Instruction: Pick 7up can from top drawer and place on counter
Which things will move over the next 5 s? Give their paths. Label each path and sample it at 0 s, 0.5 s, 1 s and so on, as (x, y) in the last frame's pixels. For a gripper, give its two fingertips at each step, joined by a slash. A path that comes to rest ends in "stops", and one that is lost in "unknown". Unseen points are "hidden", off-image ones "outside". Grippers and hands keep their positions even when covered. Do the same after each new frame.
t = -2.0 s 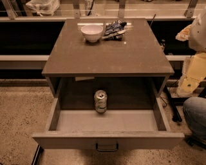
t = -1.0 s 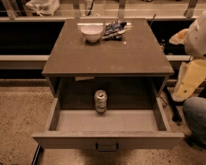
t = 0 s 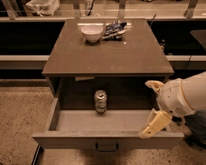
white robot gripper with yellow fingers: (140, 136)/(146, 83) (135, 133)/(142, 84) (124, 126)/(136, 84) (118, 124)/(131, 82) (117, 124)/(129, 83) (112, 125)/(128, 88) (107, 122)/(125, 89) (102, 118)/(120, 87) (96, 114)/(116, 86) (93, 105)/(107, 88) (92, 100)/(104, 89)

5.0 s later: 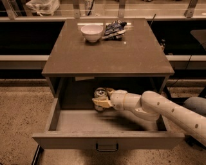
silver-green 7up can: (100, 100) (102, 97) (106, 97) (107, 97) (110, 91) (115, 68) (118, 50) (118, 46) (116, 46) (114, 46) (113, 46)
white robot gripper with yellow fingers: (92, 100)/(104, 89) (94, 99)/(105, 86) (98, 100)/(108, 84) (100, 101)/(109, 84) (102, 94)/(111, 76) (107, 70)/(118, 51) (109, 50)/(121, 33) (109, 45)/(121, 31) (107, 45)/(120, 32) (105, 45)/(118, 32) (104, 46)/(116, 33)

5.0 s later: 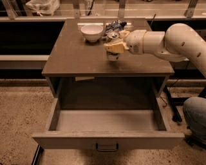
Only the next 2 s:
silver-green 7up can: (113, 46) (112, 47) (111, 48) (111, 49) (112, 51)
white robot gripper with yellow fingers: (104, 46)/(116, 33) (103, 46)/(115, 33) (103, 48)/(117, 32) (103, 51)/(119, 28) (104, 53)/(122, 25)

